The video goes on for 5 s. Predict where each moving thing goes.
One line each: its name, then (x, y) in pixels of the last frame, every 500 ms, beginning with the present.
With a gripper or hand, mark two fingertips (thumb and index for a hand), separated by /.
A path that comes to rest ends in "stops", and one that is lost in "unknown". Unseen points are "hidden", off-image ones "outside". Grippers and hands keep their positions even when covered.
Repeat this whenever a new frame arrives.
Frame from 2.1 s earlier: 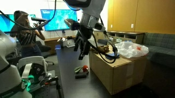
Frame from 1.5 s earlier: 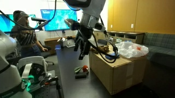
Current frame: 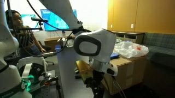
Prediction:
white cloth: hidden hidden hidden hidden hidden hidden hidden (94, 96) (88, 79) (82, 60) (79, 44)
hand on the left: outside outside outside outside outside outside outside (20, 22)/(24, 24) (27, 23)/(30, 24) (34, 23)/(37, 23) (41, 23)/(43, 23)
gripper: outside/(88, 88) outside outside outside outside outside outside outside (86, 83)/(86, 83) (80, 59)/(79, 59) (79, 42)/(79, 42)

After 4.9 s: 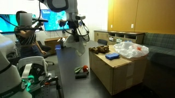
white cloth: (76, 44) (98, 43) (111, 42) (112, 40) (109, 38) (106, 39) (107, 42) (107, 42) (108, 43) (109, 47) (108, 51)
hand on the left: (40, 23)/(42, 23) (47, 24)/(49, 25) (48, 24)/(51, 25) (49, 24)/(51, 25) (48, 23)/(50, 24) (46, 26)/(49, 26) (46, 26)/(48, 26) (45, 25)/(47, 25) (43, 25)/(45, 25) (40, 27)/(43, 27) (41, 31)/(43, 32)
gripper: (77, 43)/(77, 43) (97, 42)/(97, 42) (110, 42)/(110, 42) (111, 40)/(111, 40) (108, 38)/(108, 38) (105, 39)/(105, 39) (106, 43)/(106, 43) (107, 42)/(107, 42) (107, 43)/(107, 42) (109, 46)/(109, 46) (106, 54)/(106, 54)

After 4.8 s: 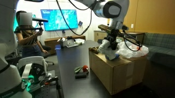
white cloth: (109, 50) (106, 52) (104, 54) (104, 51) (105, 49) (107, 49) (109, 50) (112, 52) (112, 53) stops
hand on the left: (40, 31)/(42, 32) (41, 31)/(44, 32) (43, 31)/(45, 32) (44, 31)/(46, 32) (40, 25)/(42, 25) (40, 25)/(42, 25) (42, 28)/(44, 28) (43, 31)/(46, 31) (44, 31)/(46, 31) (42, 29)/(44, 30) (42, 28)/(45, 29)
gripper: (108, 51)/(108, 51) (105, 57)/(105, 57) (104, 55)/(104, 55) (103, 52)/(103, 52) (105, 50)/(105, 50) (106, 46)/(106, 46) (108, 48)/(108, 48) (113, 52)/(113, 52) (113, 53)/(112, 53) (114, 53)/(111, 50) (116, 52)/(111, 46)

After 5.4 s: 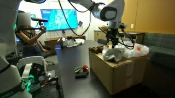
brown teddy bear: (100, 50) (100, 50) (100, 50) (100, 50) (99, 50) (97, 49) (96, 49) (96, 49) (95, 49) (95, 50) (94, 50)
hand on the left: (44, 27)/(46, 28) (44, 30)/(47, 30) (45, 32)/(47, 32) (46, 33)/(48, 33) (46, 33)/(48, 33) (46, 33)/(49, 34) (46, 33)/(49, 33) (46, 33)/(48, 33) (45, 32)/(48, 33) (45, 32)/(47, 32) (43, 31)/(46, 31)
gripper: (113, 48)/(108, 44) (108, 47)/(103, 43) (106, 50)/(101, 46) (106, 52)/(101, 49) (106, 51)/(101, 49) (104, 50)/(99, 48) (102, 49)/(98, 47) (102, 49)/(97, 46) (101, 49)/(96, 47) (99, 49)/(97, 48) (96, 49)/(96, 49)

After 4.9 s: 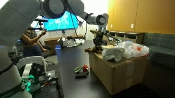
brown teddy bear: (94, 50) (90, 53) (86, 57) (86, 69) (87, 84) stops
hand on the left: (44, 31)/(46, 32) (38, 29)/(41, 29) (32, 27)/(34, 27) (33, 26)/(36, 27) (36, 26)/(39, 26) (39, 28)/(42, 28) (41, 28)/(44, 29) (42, 30)/(44, 30) (43, 31)/(45, 32) (43, 32)/(45, 33) (43, 32)/(46, 33)
gripper: (97, 49)/(96, 49) (94, 50)/(93, 50) (92, 56)/(91, 55) (91, 61)/(88, 59) (96, 57)/(87, 54) (102, 50)/(94, 49) (103, 47)/(95, 47) (101, 46)/(93, 47) (103, 45)/(95, 47) (104, 48)/(96, 49) (103, 49)/(95, 50)

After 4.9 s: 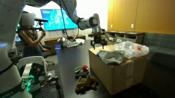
blue sponge: (102, 54) (102, 54) (101, 54) (102, 52) (102, 51) (103, 50) (102, 49) (100, 44) (99, 47) (97, 51) (93, 61)
hand on the left: (43, 32)/(46, 33) (43, 33)/(46, 34) (43, 34)/(46, 35) (44, 34)/(46, 35) (44, 35)/(46, 35) (44, 33)/(46, 34) (44, 29)/(46, 29) (42, 26)/(44, 27) (35, 26)/(37, 27) (28, 26)/(31, 26) outside
gripper: (103, 49)/(95, 50) (104, 50)/(96, 50) (105, 52)/(97, 52) (106, 53)/(97, 52) (106, 54)/(100, 53) (105, 55)/(103, 55) (103, 54)/(102, 53) (102, 47)/(100, 47) (103, 47)/(101, 47) (101, 54)/(100, 54) (98, 64)/(97, 63)

